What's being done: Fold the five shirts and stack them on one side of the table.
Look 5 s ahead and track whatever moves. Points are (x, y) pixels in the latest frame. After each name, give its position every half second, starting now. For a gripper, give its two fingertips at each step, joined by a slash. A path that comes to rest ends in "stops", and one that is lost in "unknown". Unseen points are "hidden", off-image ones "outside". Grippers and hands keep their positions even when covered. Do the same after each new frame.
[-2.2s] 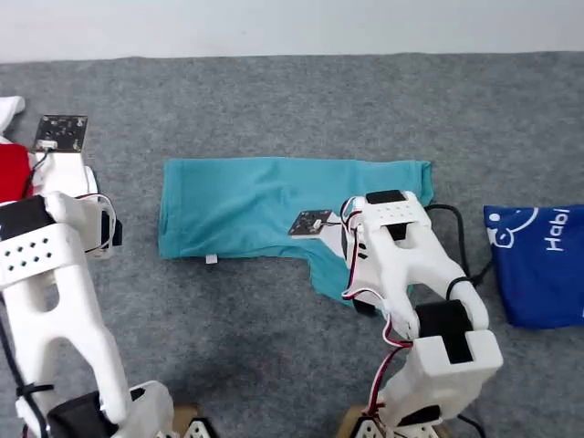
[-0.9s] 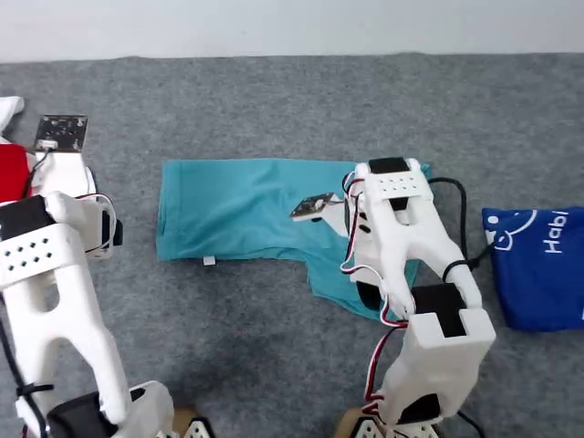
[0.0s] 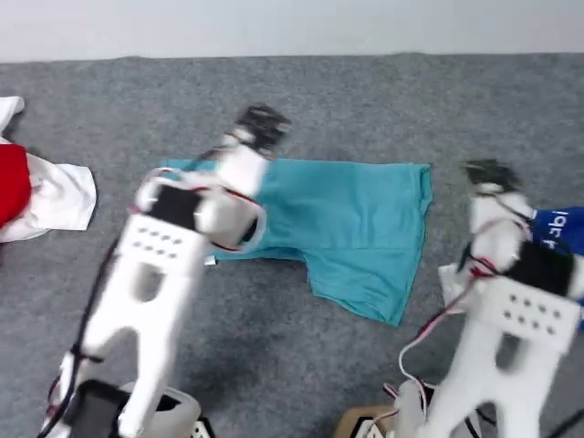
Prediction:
teal shirt: (304, 223) (304, 223) (304, 223) (304, 223) (304, 223) (302, 219) (297, 214) (295, 210) stops
left gripper: (228, 222)/(238, 226) (341, 255)/(349, 265) (375, 276)/(381, 299) (373, 287)/(381, 315) (374, 296)/(377, 304) (384, 263)/(387, 270) (377, 225)/(381, 232) (376, 208)/(379, 216) (371, 201)/(374, 208) (365, 193)/(368, 200) (357, 189)/(360, 197)
right gripper: (459, 297)/(473, 294) (527, 347)/(537, 353) (525, 361)/(534, 369) (525, 361)/(534, 369) (525, 361)/(534, 369) (525, 361)/(534, 369) (521, 364)/(530, 371) stops

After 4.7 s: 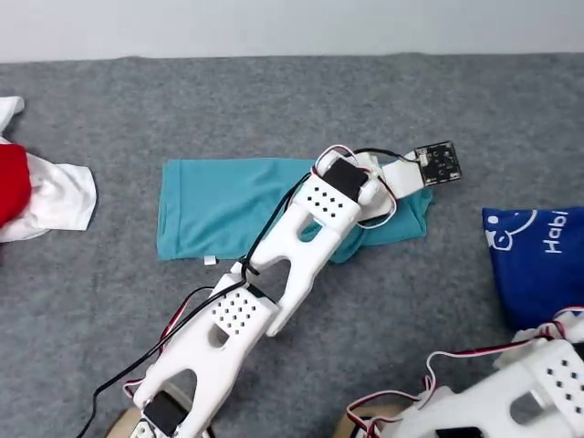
left gripper: (363, 190)/(366, 197) (353, 189)/(357, 197) (350, 181)/(356, 193) (349, 175)/(357, 192) (344, 178)/(354, 193) (343, 237)/(355, 256) (336, 234)/(348, 252) (330, 231)/(341, 248) (323, 227)/(334, 244) (299, 202)/(312, 216) (305, 200)/(320, 214)
right gripper: (520, 364)/(529, 371) (520, 364)/(529, 371) (519, 364)/(528, 372) (516, 365)/(526, 372) (509, 360)/(518, 368) (505, 359)/(514, 366) stops

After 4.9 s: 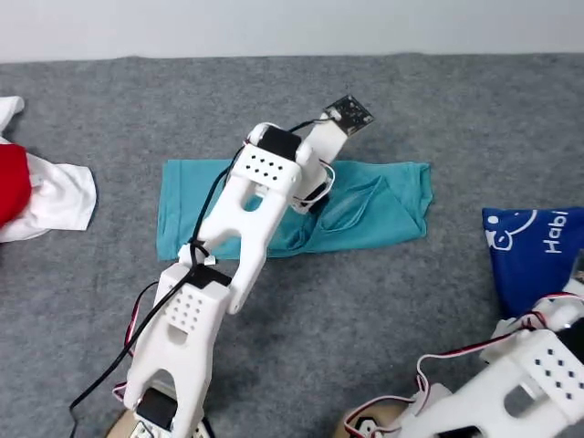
left gripper: (297, 198)/(312, 212) (339, 206)/(351, 221) (310, 208)/(323, 222) (309, 211)/(322, 224) (289, 188)/(304, 200) (164, 169)/(184, 171) (141, 205)/(164, 204) (152, 209)/(178, 207) (160, 210)/(191, 211) (160, 210)/(189, 212) (165, 207)/(177, 208)

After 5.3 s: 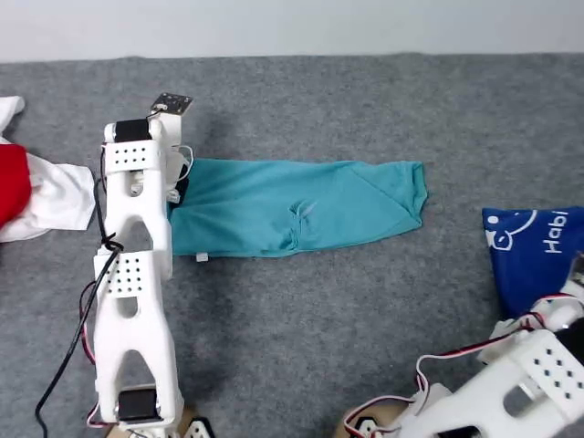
teal shirt: (284, 205) (252, 202) (235, 200) (273, 198) (293, 192) (299, 190) (301, 190) (303, 191) stops
left gripper: (165, 205)/(173, 206) (139, 190)/(148, 189) (140, 175)/(148, 174) (240, 168)/(248, 170) (300, 173)/(308, 176) (321, 178)/(329, 181) (324, 175)/(332, 179) (329, 176)/(342, 181) (335, 174)/(353, 180) (295, 153)/(314, 158) (187, 149)/(205, 150)
right gripper: (505, 359)/(514, 366) (505, 359)/(514, 366) (505, 359)/(514, 366) (505, 359)/(514, 366) (505, 359)/(514, 366) (505, 359)/(514, 366) (505, 359)/(514, 366) (505, 359)/(514, 366) (505, 359)/(514, 366) (505, 350)/(514, 357) (472, 303)/(484, 305)

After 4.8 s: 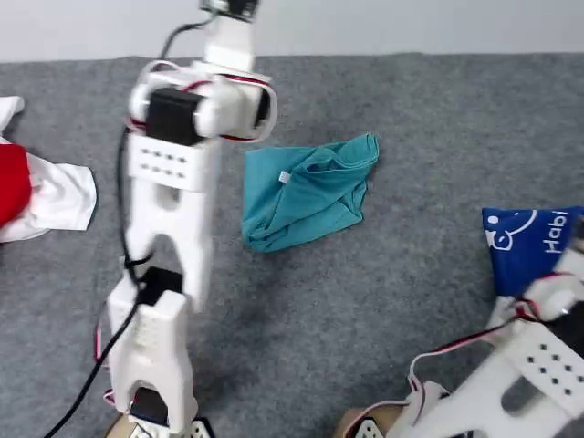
left gripper: (233, 132)/(251, 135) (119, 173)/(136, 172) (98, 237)/(112, 236) (109, 270)/(122, 270) (115, 282)/(128, 282) stops
right gripper: (505, 337)/(515, 343) (422, 253)/(437, 249) (355, 209)/(369, 193) (326, 189)/(336, 170) (323, 178)/(328, 166) (341, 178)/(344, 169) (365, 207)/(368, 199) (386, 225)/(390, 213) (368, 204)/(375, 185) (332, 180)/(343, 162) (332, 185)/(337, 173)

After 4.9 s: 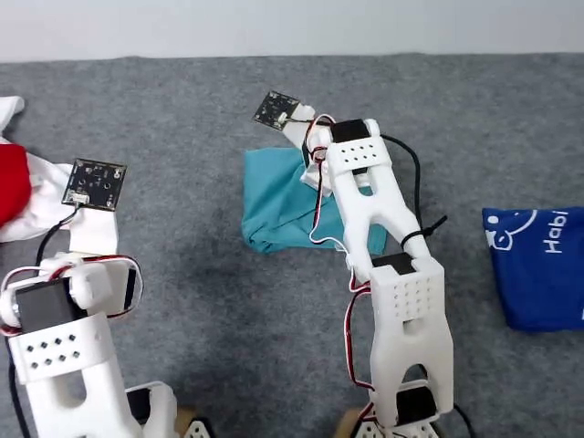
teal shirt: (313, 198) (313, 198) (318, 202) (318, 202) (318, 203) (318, 205) (318, 207) (316, 208) stops
right gripper: (328, 183)/(334, 171) (348, 192)/(351, 183) (372, 218)/(376, 207) (363, 203)/(368, 191) (335, 215)/(340, 205) (343, 240)/(348, 230) (314, 255)/(318, 245) (270, 250)/(275, 240) (262, 233)/(266, 223) (300, 191)/(313, 184) (340, 185)/(363, 184)

